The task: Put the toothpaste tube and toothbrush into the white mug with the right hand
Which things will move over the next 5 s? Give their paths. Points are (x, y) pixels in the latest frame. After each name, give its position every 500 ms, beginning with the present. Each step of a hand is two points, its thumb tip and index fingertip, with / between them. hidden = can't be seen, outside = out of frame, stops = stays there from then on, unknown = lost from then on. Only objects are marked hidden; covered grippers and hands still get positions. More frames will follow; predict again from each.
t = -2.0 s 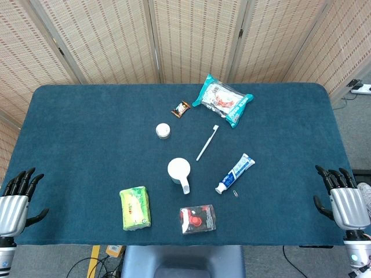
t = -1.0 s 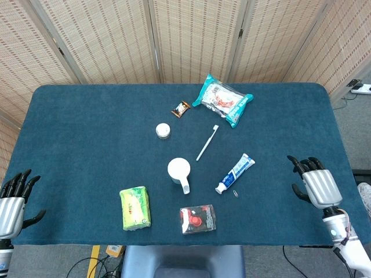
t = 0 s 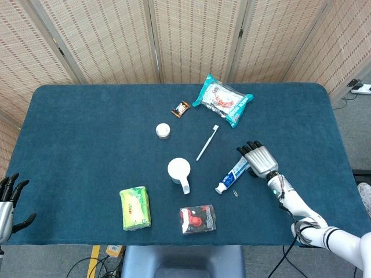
blue and white toothpaste tube: (235, 173) (235, 173) (238, 169) (247, 161) (260, 152) (263, 156) (243, 173) (233, 179) (233, 178) (232, 178) (229, 175)
left robot hand: (35, 214)/(29, 181) (33, 215)/(27, 183) (34, 215)/(28, 185) (36, 215)/(30, 185) (37, 214)/(32, 185) (38, 214)/(32, 184) (34, 215)/(29, 186) (32, 218)/(27, 188) (34, 218)/(29, 188) (33, 219)/(27, 189) (31, 218)/(25, 189)
right robot hand: (249, 169)/(237, 148) (247, 168)/(237, 154) (252, 164)/(244, 152) (261, 156)/(255, 145) (268, 152)/(261, 140) (266, 157)/(256, 144) (243, 167)/(226, 147) (235, 177)/(218, 160) (237, 177)/(227, 168) (234, 177)/(225, 168) (230, 175)/(221, 167)

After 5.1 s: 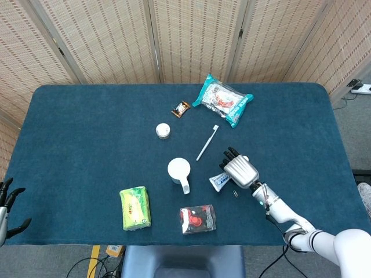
blue and white toothpaste tube: (228, 174) (216, 162) (190, 161) (176, 166) (178, 165) (180, 164) stops
white toothbrush: (207, 143) (207, 143) (207, 143) (207, 143) (207, 143) (207, 143) (207, 143) (207, 143) (207, 143) (209, 144) (216, 147)
right robot hand: (229, 175)/(220, 166) (215, 169)/(209, 156) (190, 169)/(186, 154) (176, 173)/(174, 155) (176, 172)/(172, 154) (184, 166)/(178, 142) (196, 160)/(189, 138) (208, 157)/(198, 143) (204, 158)/(194, 150) (205, 161)/(198, 156) (221, 162)/(216, 159)

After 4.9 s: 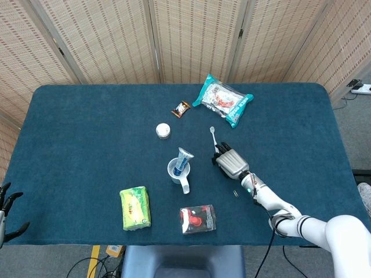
white toothbrush: (216, 147) (217, 148) (217, 148) (214, 151) (211, 155) (211, 155) (211, 155) (212, 156) (211, 154) (206, 154) (205, 164)
right robot hand: (218, 163)/(213, 160) (235, 157)/(229, 152) (224, 153)/(217, 144) (214, 155)/(206, 145) (210, 160)/(201, 149) (209, 160)/(201, 148) (208, 159)/(201, 149) (209, 159)/(202, 149) (208, 158)/(202, 148) (204, 158)/(202, 151) (203, 168)/(203, 161)

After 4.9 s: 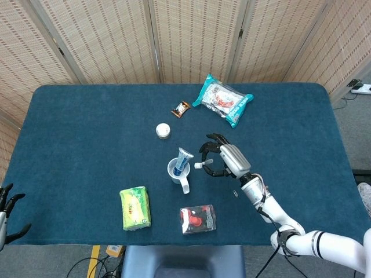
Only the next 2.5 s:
white toothbrush: (206, 162) (200, 170) (192, 176) (185, 178) (176, 174) (171, 171)
right robot hand: (204, 166)/(203, 160) (200, 174)/(200, 167) (191, 180)/(193, 172) (184, 182)/(186, 173) (180, 178)/(184, 172) (195, 168)/(194, 158)

